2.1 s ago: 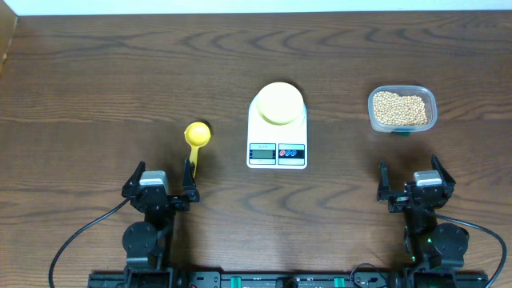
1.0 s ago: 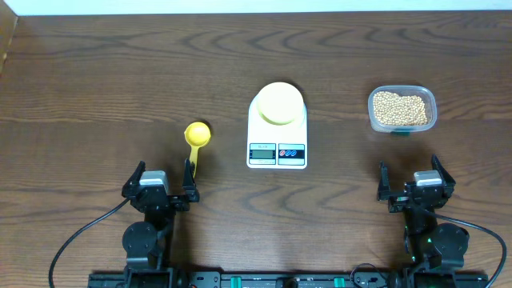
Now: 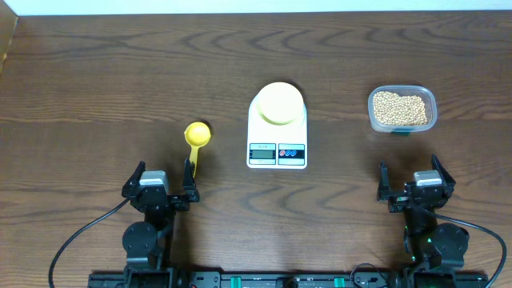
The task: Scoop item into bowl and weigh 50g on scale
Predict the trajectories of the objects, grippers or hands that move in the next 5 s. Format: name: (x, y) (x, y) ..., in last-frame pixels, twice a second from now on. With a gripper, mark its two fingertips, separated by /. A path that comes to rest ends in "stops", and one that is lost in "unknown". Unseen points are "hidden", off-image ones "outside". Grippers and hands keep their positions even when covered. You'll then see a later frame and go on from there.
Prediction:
robot's left gripper: (145, 162)/(187, 161) (145, 162)/(187, 161) (182, 153)/(221, 173) (162, 159)/(203, 166) (170, 154)/(207, 149) (175, 167)/(209, 157) (179, 162)/(209, 156) (181, 161)/(210, 159) (191, 159)/(207, 158) (195, 159)/(205, 159) (202, 159)/(208, 159)

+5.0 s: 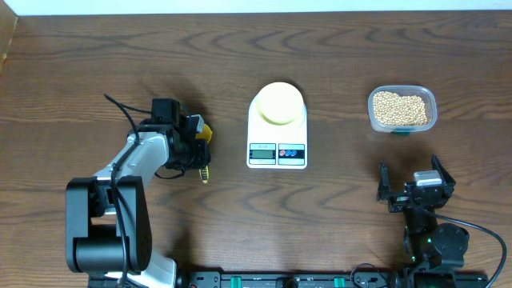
yellow measuring scoop: (201, 146) (206, 145) (205, 138) (207, 108) (210, 71) (216, 58) (233, 52) (255, 39) (249, 35) (265, 41) (273, 44)
robot's left gripper: (202, 159)/(208, 159) (208, 158)/(212, 158) (210, 157)/(211, 157) (220, 122)/(221, 122) (226, 77)/(227, 76) (230, 69)/(231, 69) (253, 69)/(253, 69) (276, 60)/(277, 60) (268, 48)/(268, 48) (286, 56)/(286, 55) (294, 58)/(294, 57)
robot's right gripper: (382, 162)/(429, 157) (382, 162)/(429, 157) (382, 162)/(429, 157) (382, 162)/(429, 157) (382, 162)/(429, 157) (388, 155)/(443, 146) (379, 126)/(432, 101) (357, 100)/(375, 76) (314, 86)/(312, 95) (300, 82)/(297, 91) (303, 79)/(300, 85)

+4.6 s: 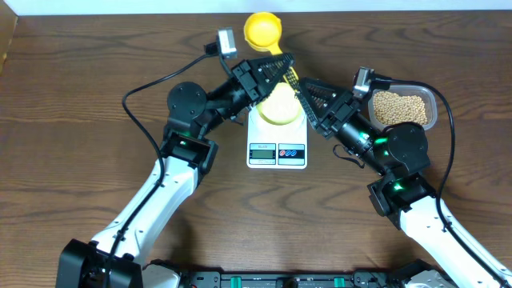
yellow measuring scoop: (270, 43) (274, 44) (279, 45) (282, 47) (284, 47) (287, 47) (285, 55) (276, 66) (271, 74) (270, 79) (268, 81)
robot's left gripper: (290, 58)/(290, 57) (296, 58)/(297, 58) (299, 61)/(299, 61) (301, 65)/(302, 65) (301, 67)/(303, 64) (286, 69)/(294, 59) (245, 64)/(257, 48) (243, 63)/(258, 54) (245, 66)/(257, 64) (246, 65)/(255, 65) (250, 67)/(252, 67)
robot's right gripper: (301, 81)/(298, 89) (303, 80)/(300, 85) (302, 80)/(301, 85) (301, 82)/(301, 84) (301, 83)/(301, 83) (304, 82)/(304, 82) (303, 89)/(303, 89) (288, 102)/(288, 102) (288, 104)/(288, 104) (285, 110)/(285, 110) (284, 111)/(284, 111)

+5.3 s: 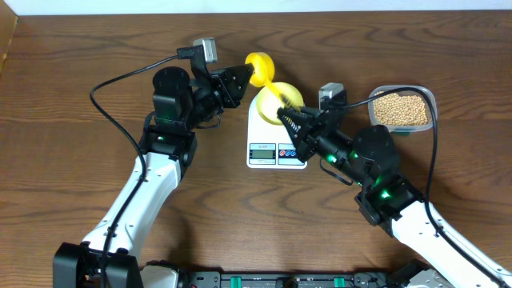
yellow measuring scoop: (269, 79) (269, 70) (269, 70) (269, 70) (269, 70) (270, 72) (270, 74) (270, 74) (286, 64) (332, 51) (376, 69)
robot's left gripper: (250, 67)/(251, 67) (250, 65)/(251, 65) (250, 66)/(251, 65) (250, 66)/(251, 66) (251, 66)/(251, 66) (250, 67)/(251, 67) (250, 67)/(251, 67) (250, 67)/(251, 67) (242, 70)/(261, 64) (240, 73)/(262, 68) (218, 118)/(244, 110)
robot's right gripper: (278, 111)/(285, 107) (288, 97)/(309, 88) (287, 89)/(319, 79) (259, 103)/(288, 93) (276, 86)/(297, 82) (279, 88)/(293, 84) (282, 90)/(293, 87) (285, 89)/(288, 88) (292, 84)/(292, 84) (339, 68)/(339, 68) (380, 79)/(380, 79)

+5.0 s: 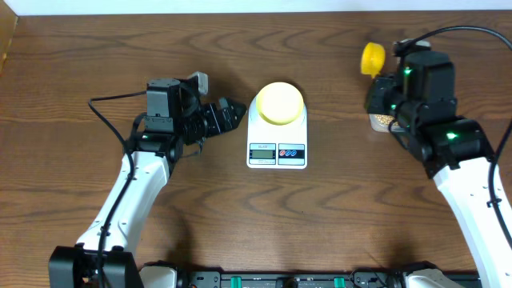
yellow measuring scoop: (376, 69) (414, 60) (426, 62) (438, 65) (438, 65) (436, 67) (436, 68) (436, 70) (435, 71) stops
robot's left gripper: (218, 118)/(244, 110) (230, 142)/(266, 145) (237, 148)/(271, 146) (240, 151)/(273, 149) (249, 152)/(282, 152) stops
robot's right gripper: (380, 79)/(380, 79) (416, 75)/(416, 75) (441, 79)/(441, 79) (440, 79)/(440, 79) (440, 79)/(440, 79) (439, 81)/(439, 81) (439, 81)/(439, 81) (439, 83)/(439, 83) stops

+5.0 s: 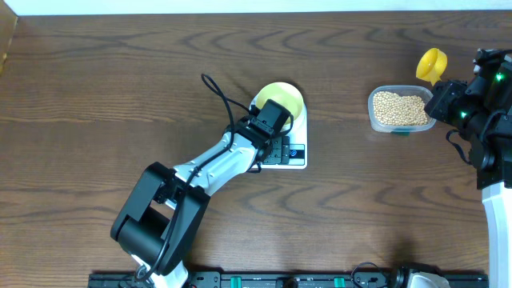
yellow measuring scoop: (434, 74) (434, 74) (434, 74) (434, 74) (429, 75) (416, 77) (406, 75) (419, 59) (424, 44) (448, 27) (471, 9)
robot's left gripper: (248, 152)/(281, 154) (248, 152)/(281, 154) (247, 151)/(280, 154) (246, 154)/(279, 158) (247, 155)/(280, 160) (232, 142)/(268, 143) (209, 148)/(242, 145) (196, 145)/(231, 142) stops
robot's right gripper: (437, 86)/(437, 86) (437, 86)/(437, 86) (437, 86)/(437, 86) (437, 87)/(437, 87) (437, 87)/(437, 87) (425, 89)/(425, 89) (412, 91)/(412, 91) (427, 71)/(427, 71) (430, 47)/(430, 47) (459, 35)/(459, 35) (474, 20)/(474, 20)

